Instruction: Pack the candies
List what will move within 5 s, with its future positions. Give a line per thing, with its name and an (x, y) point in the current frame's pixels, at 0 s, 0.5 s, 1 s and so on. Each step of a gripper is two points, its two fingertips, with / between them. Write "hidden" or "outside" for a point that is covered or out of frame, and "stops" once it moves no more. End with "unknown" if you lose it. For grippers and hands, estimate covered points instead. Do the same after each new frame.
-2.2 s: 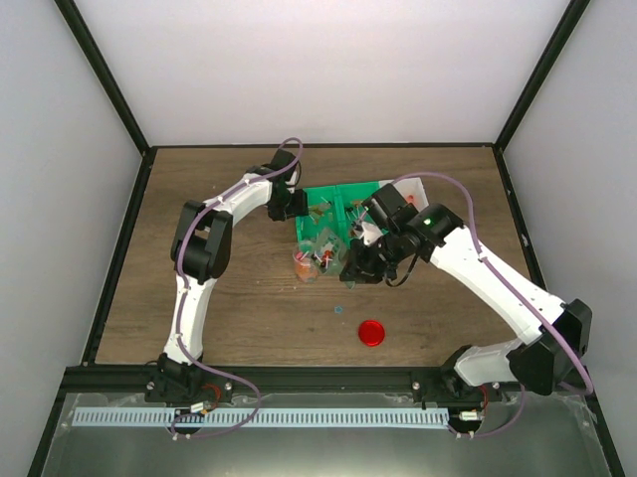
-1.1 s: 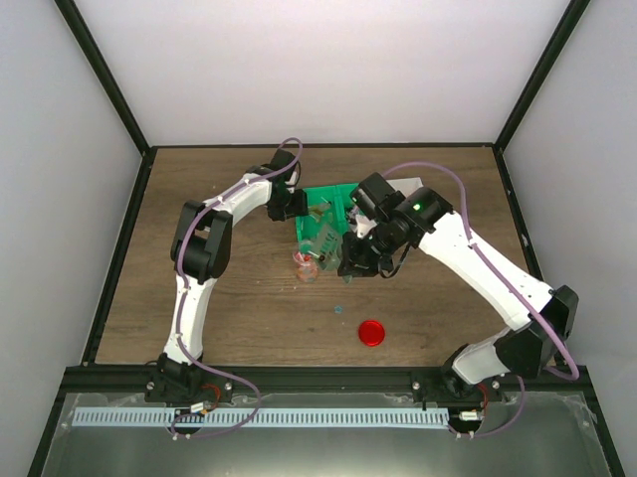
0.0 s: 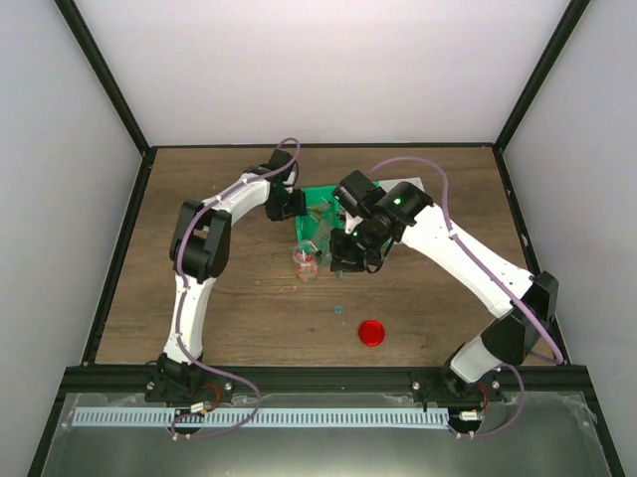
green slotted scoop: (325, 244) (326, 241) (326, 237) (333, 232) (361, 223) (387, 211) (396, 216) (393, 230) (393, 230) (391, 221) (387, 209)
green and white candy bins: (360, 216) (360, 216) (360, 216) (360, 216) (360, 216) (357, 217) (353, 220) (351, 223) (349, 222) (347, 218) (346, 210)
dark lollipop: (317, 253) (317, 248) (317, 244) hidden (239, 273) (234, 273) stops
robot's left gripper: (288, 217)/(306, 213) (288, 217)/(306, 213) (288, 216)/(305, 213) (287, 216)/(304, 213) (287, 216)/(304, 213) (289, 216)/(301, 214) (288, 215)/(294, 214) (287, 214)/(293, 214) (286, 214)/(290, 214) (282, 211)/(286, 210) (281, 210)/(284, 209)
robot's right gripper: (333, 268)/(337, 268) (333, 266)/(336, 266) (334, 263)/(338, 263) (331, 265)/(335, 265) (356, 251)/(360, 252) (389, 231)/(390, 234) (396, 217)/(397, 220) (392, 237)/(393, 240) (393, 245)/(393, 248) (388, 223)/(388, 226) (387, 222)/(387, 224)

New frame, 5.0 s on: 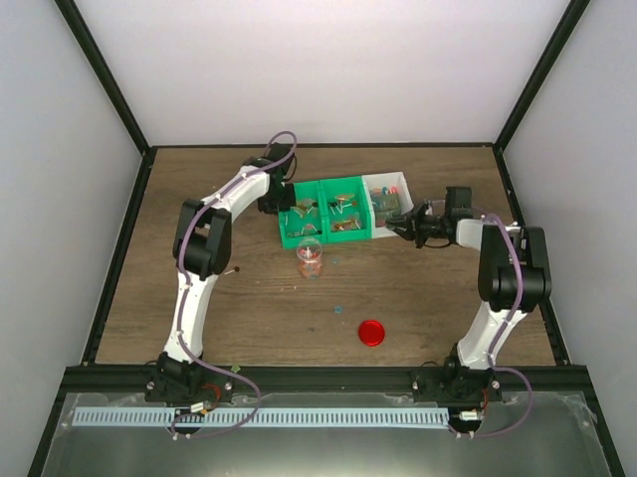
green slotted scoop: (387, 209) (390, 215) (388, 217) (386, 205) (388, 210) (392, 212) (396, 213) (407, 207) (395, 205) (364, 211) (345, 235)
robot's right gripper: (387, 222)/(388, 225) (395, 228)/(395, 231) (392, 229)/(392, 232) (388, 219)/(388, 222) (392, 224)/(393, 227) (394, 233)/(395, 236) (399, 237)/(400, 239) (407, 231)/(409, 233) (406, 226)/(407, 228) (377, 240)/(378, 241) (358, 270)/(359, 272)

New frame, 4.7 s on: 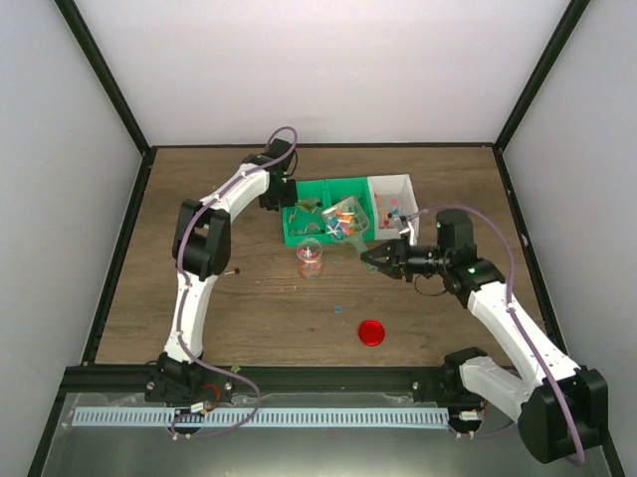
green slotted scoop: (348, 225) (341, 244) (335, 248) (336, 250) (332, 253) (333, 252) (332, 254) (334, 253) (335, 249) (335, 243) (334, 250)
robot's right gripper: (362, 257)/(363, 258) (356, 273)/(357, 275) (348, 274)/(350, 275) (350, 278)/(353, 279) (346, 279)/(348, 280) (348, 277)/(351, 278) (345, 281)/(347, 282) (347, 278)/(350, 278) (347, 274)/(350, 275) (345, 265)/(348, 266) (345, 274)/(348, 274)

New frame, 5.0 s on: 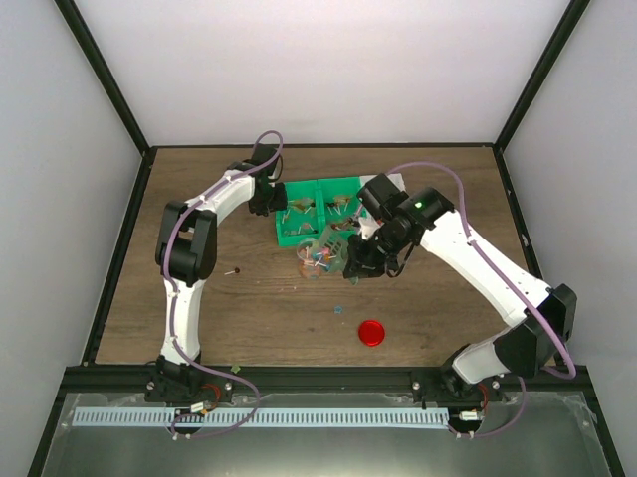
green slotted scoop: (334, 250) (334, 246) (331, 248) (336, 246) (333, 249) (338, 245) (353, 239) (385, 231) (417, 223) (425, 219) (426, 221)
robot's left gripper: (270, 209)/(282, 206) (270, 209)/(282, 206) (271, 210)/(282, 208) (271, 212)/(282, 209) (271, 212)/(282, 210) (270, 213)/(282, 211) (270, 213)/(281, 211) (268, 214)/(280, 212) (265, 216)/(278, 214) (262, 211)/(276, 209) (263, 198)/(277, 196)
robot's right gripper: (345, 276)/(349, 276) (345, 271)/(348, 271) (343, 272)/(347, 272) (346, 270)/(349, 270) (344, 273)/(347, 274) (347, 268)/(351, 269) (357, 256)/(360, 257) (422, 237)/(423, 240) (423, 239)/(424, 241) (423, 237)/(430, 246) (422, 230)/(434, 239)

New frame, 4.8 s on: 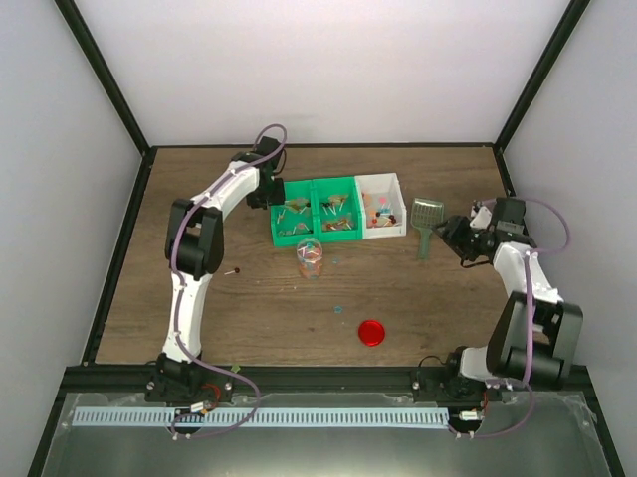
red jar lid: (371, 333) (371, 333) (371, 333) (371, 333) (369, 331) (361, 306) (342, 254) (326, 226) (312, 208) (309, 208) (308, 213)
robot's left gripper: (262, 204)/(276, 202) (257, 189)/(272, 186) (244, 201)/(269, 189) (243, 196)/(268, 184) (241, 199)/(267, 188) (243, 200)/(269, 188) (258, 182)/(277, 168) (290, 198)/(292, 184) (294, 204)/(281, 180) (308, 221)/(294, 196) (314, 220)/(300, 196)
robot's right gripper: (434, 228)/(444, 239) (386, 285)/(401, 291) (377, 328)/(394, 332) (379, 332)/(387, 333) (381, 331)/(381, 331) (373, 316)/(373, 316) (359, 258)/(359, 258) (328, 217)/(328, 217) (321, 205)/(321, 205) (319, 208)/(319, 208) (317, 212)/(317, 212)

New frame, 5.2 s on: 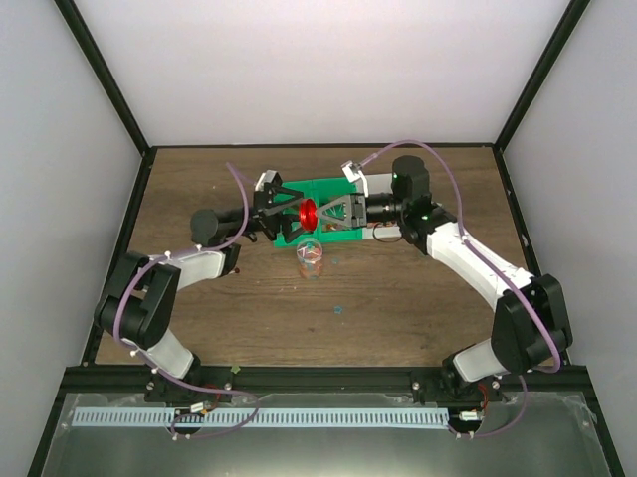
red jar lid: (308, 215) (309, 214) (311, 214) (312, 214) (312, 214) (312, 213) (314, 213) (318, 205) (321, 189) (367, 306) (401, 395)
robot's left gripper: (316, 220)/(303, 196) (317, 222)/(305, 198) (317, 221)/(306, 200) (316, 221)/(307, 203) (316, 220)/(307, 203) (316, 220)/(307, 204) (316, 219)/(309, 203) (322, 214)/(315, 196) (321, 193)/(325, 176) (289, 212)/(306, 201) (287, 211)/(306, 200)
robot's right gripper: (317, 213)/(317, 213) (317, 214)/(317, 214) (320, 212)/(320, 212) (320, 212)/(320, 212) (320, 212)/(320, 212) (320, 212)/(321, 212) (337, 200)/(341, 201) (341, 201)/(346, 203) (350, 201)/(355, 203) (352, 206)/(357, 208) (397, 213)/(407, 221)

